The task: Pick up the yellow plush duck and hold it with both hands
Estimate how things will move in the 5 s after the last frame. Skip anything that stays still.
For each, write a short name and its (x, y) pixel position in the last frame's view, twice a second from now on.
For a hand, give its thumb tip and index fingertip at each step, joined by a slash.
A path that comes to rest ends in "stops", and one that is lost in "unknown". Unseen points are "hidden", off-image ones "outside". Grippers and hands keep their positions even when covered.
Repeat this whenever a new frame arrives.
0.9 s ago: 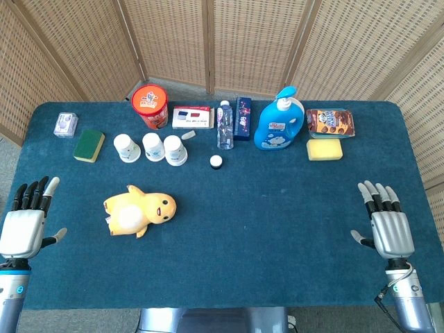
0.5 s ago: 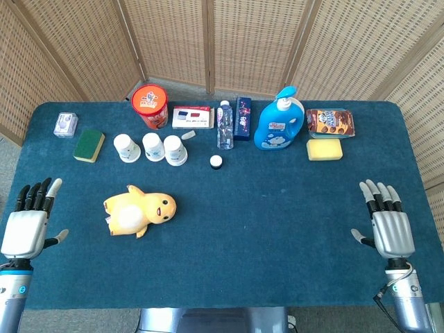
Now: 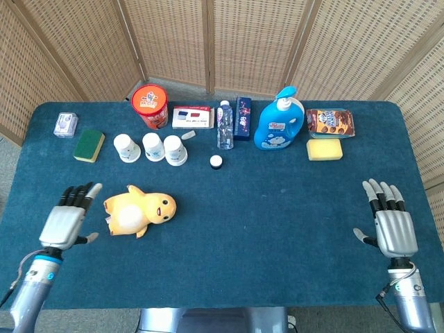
yellow plush duck: (139, 211) (142, 211) (150, 208) (166, 209) (197, 212) (223, 210) (237, 210) (246, 215) (249, 221) (252, 222) (257, 221)
left robot hand: (97, 234)/(101, 184) (123, 235)/(132, 185) (130, 229)/(139, 186) (140, 226)/(153, 188) (168, 226)/(185, 190) (195, 224)/(210, 188) (212, 225)/(227, 187) (221, 228)/(239, 191) (223, 228)/(244, 196) (223, 227)/(244, 187) (206, 223)/(226, 176)
right robot hand: (354, 229)/(364, 182) (355, 229)/(365, 182) (348, 232)/(358, 184) (331, 236)/(337, 186) (300, 240)/(299, 186) (279, 242)/(274, 188) (268, 245)/(260, 192) (259, 243)/(251, 199) (255, 239)/(251, 208) (257, 238)/(255, 211) (263, 235)/(262, 210)

